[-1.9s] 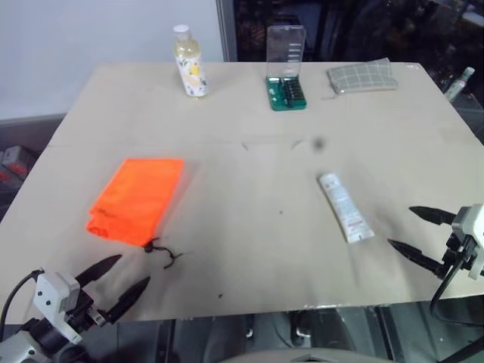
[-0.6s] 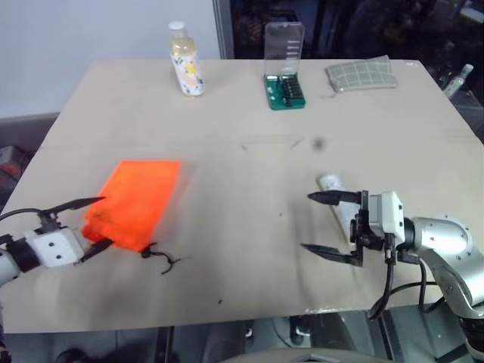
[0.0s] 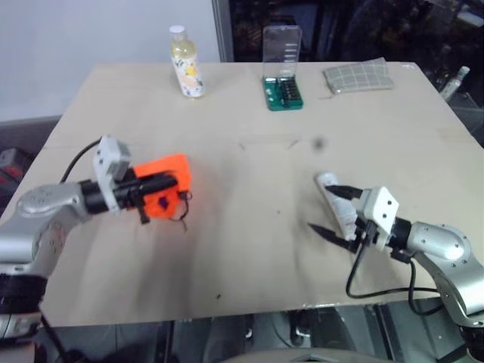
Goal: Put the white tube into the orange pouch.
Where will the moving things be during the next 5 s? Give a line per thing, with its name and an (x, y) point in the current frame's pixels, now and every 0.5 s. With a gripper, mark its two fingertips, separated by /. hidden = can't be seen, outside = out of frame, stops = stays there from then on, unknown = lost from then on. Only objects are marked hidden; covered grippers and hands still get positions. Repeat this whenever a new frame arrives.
orange drawstring pouch: (153, 187) (178, 175) (178, 174) (187, 173) (197, 174) (198, 176) (198, 177) (199, 177) (199, 176) (214, 172) (228, 169)
white tube: (345, 207) (340, 198) (322, 196) (274, 195) (238, 194) (238, 199) (238, 204) (237, 206) (237, 206) (234, 197) (241, 184)
left gripper: (174, 175)/(178, 182) (200, 154)/(202, 160) (203, 148)/(205, 154) (212, 161)/(214, 167) (222, 175)/(224, 181) (225, 175)/(226, 181) (227, 174)/(229, 180) (228, 172)/(229, 178) (228, 170)/(230, 175) (240, 172)/(242, 177) (244, 165)/(246, 170)
right gripper: (324, 188)/(307, 223) (340, 192)/(332, 206) (327, 197)/(321, 206) (280, 192)/(274, 203) (239, 185)/(232, 197) (243, 191)/(233, 208) (247, 197)/(235, 219) (250, 200)/(240, 219) (250, 206)/(244, 215) (241, 199)/(237, 205) (255, 181)/(248, 190)

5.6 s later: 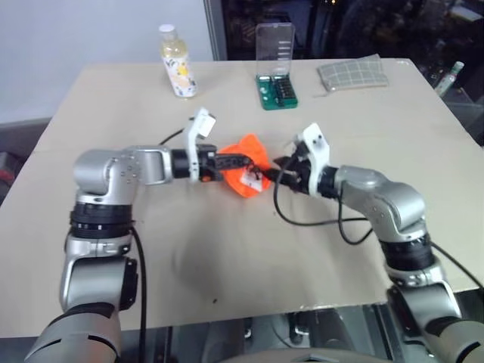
orange drawstring pouch: (245, 166) (249, 167) (249, 167) (250, 167) (250, 167) (249, 167) (248, 168) (248, 168) (248, 169) (256, 169) (254, 170)
white tube: (250, 168) (254, 170) (255, 172) (257, 173) (256, 173) (254, 174) (253, 174) (256, 175) (256, 175) (261, 175) (261, 176)
left gripper: (249, 158)/(250, 163) (269, 164)/(270, 169) (273, 165)/(274, 169) (277, 165)/(278, 169) (277, 160)/(278, 165) (275, 161)/(276, 166) (274, 158)/(275, 162) (269, 157)/(271, 160) (272, 175)/(273, 178) (275, 181)/(274, 195) (290, 184)/(286, 197)
right gripper: (272, 160)/(262, 172) (282, 174)/(272, 187) (280, 174)/(275, 182) (279, 174)/(278, 176) (282, 177)/(266, 187) (268, 174)/(254, 184) (266, 175)/(259, 183) (271, 178)/(268, 181) (279, 186)/(278, 190) (291, 201)/(290, 205) (291, 200)/(290, 205)

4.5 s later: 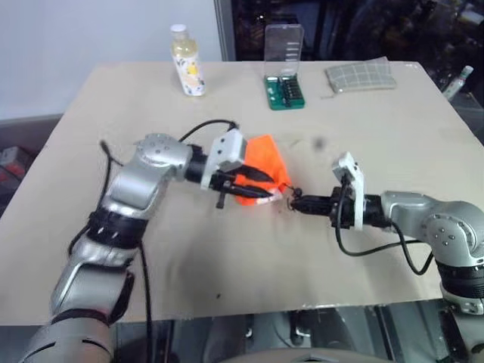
orange drawstring pouch: (256, 169) (254, 170) (254, 170) (254, 170) (259, 169) (257, 135) (266, 101) (274, 115) (267, 119) (266, 153) (266, 160)
white tube: (261, 175) (261, 176) (261, 176) (261, 176) (262, 175) (262, 127) hidden hidden hidden hidden hidden
left gripper: (275, 181)/(274, 195) (290, 184)/(286, 197) (302, 187)/(296, 200) (305, 188)/(302, 194) (275, 182)/(272, 187) (274, 103)/(273, 109) (267, 42)/(269, 48) (273, 69)/(274, 75) (261, 88)/(261, 93) (281, 170)/(285, 177) (230, 164)/(250, 185)
right gripper: (291, 201)/(290, 205) (291, 200)/(290, 205) (291, 200)/(290, 204) (291, 202)/(290, 206) (296, 178)/(295, 181) (318, 32)/(315, 36) outside outside outside (394, 126)/(386, 132) (411, 197)/(377, 211)

